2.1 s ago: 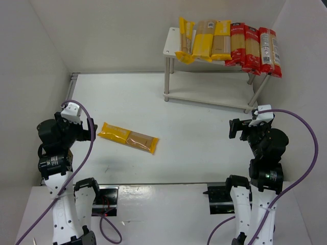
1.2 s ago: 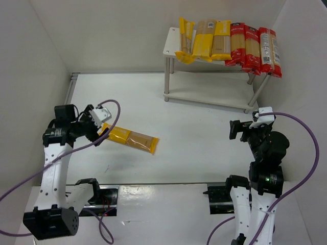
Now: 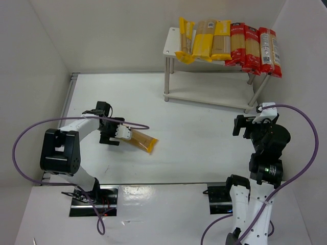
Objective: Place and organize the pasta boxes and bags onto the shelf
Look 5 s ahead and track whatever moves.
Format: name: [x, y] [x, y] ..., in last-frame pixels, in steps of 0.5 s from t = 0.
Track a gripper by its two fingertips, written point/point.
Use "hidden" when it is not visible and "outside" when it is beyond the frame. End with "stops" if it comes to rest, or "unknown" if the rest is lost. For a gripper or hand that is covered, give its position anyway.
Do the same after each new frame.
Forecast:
yellow spaghetti bag: [129, 137] [129, 136] [129, 135] [133, 133] [140, 132] [147, 130] stops
robot's left gripper: [114, 127]/[111, 142] [114, 123]/[110, 138] [117, 119]/[112, 134] [116, 129]/[115, 130] [124, 130]/[124, 133] [131, 130]/[131, 133] [135, 129]/[136, 132] stops
robot's right gripper: [236, 119]/[258, 118] [238, 119]/[260, 118] [239, 119]/[261, 119] [239, 118]/[261, 119] [236, 119]/[257, 118] [217, 123]/[235, 116] [183, 131]/[192, 117] [171, 129]/[175, 114] [166, 132]/[165, 118] [164, 137]/[161, 124] [160, 139]/[159, 126]

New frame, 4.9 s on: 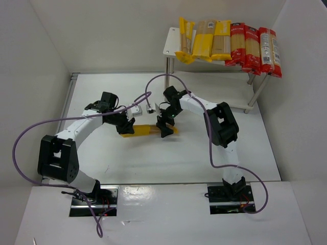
yellow spaghetti bag: [149, 130] [149, 129] [150, 131] [151, 128] [155, 113] [161, 115] [165, 134] [166, 135] [166, 135] [165, 135] [161, 135]
robot's left gripper: [134, 130]/[134, 132] [133, 127]/[134, 130] [124, 111]/[131, 125] [90, 107]/[108, 114] [80, 113]/[99, 117] stops
robot's right gripper: [161, 137]/[160, 125] [156, 136]/[155, 131] [160, 137]/[160, 132] [159, 135]/[161, 130] [157, 119]/[162, 115] [159, 115]/[164, 111] [160, 122]/[163, 119] [162, 138]/[171, 125] [164, 143]/[173, 131] [163, 144]/[172, 132] [162, 139]/[165, 135]

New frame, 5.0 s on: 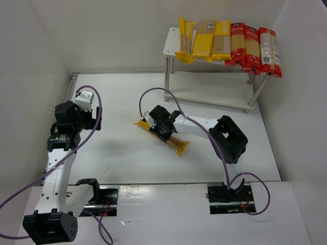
yellow spaghetti bag: [162, 136] [155, 122] [149, 90] [166, 56] [184, 33] [192, 35] [195, 35] [193, 37] stops
robot's left gripper: [82, 114]/[101, 118] [81, 113]/[100, 117] [81, 114]/[100, 118] [81, 114]/[100, 118] [81, 114]/[100, 119] [81, 115]/[100, 119] [81, 115]/[100, 119] [81, 115]/[100, 119] [81, 115]/[100, 119] [81, 114]/[100, 119] [75, 116]/[95, 118]
robot's right gripper: [163, 140]/[165, 135] [154, 125]/[157, 121] [149, 99]/[153, 95] [161, 61]/[166, 57] [188, 33]/[195, 31] [196, 33]/[203, 32] [196, 31]/[200, 31] [192, 33]/[197, 33] [185, 26]/[205, 30] [201, 43]/[225, 47] [220, 106]/[241, 106]

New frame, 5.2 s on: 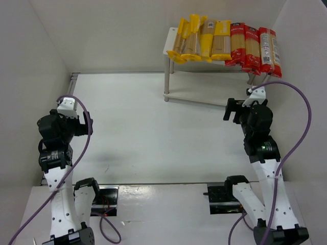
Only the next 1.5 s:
robot's right gripper: [227, 106]/[248, 107] [235, 115]/[257, 115] stops

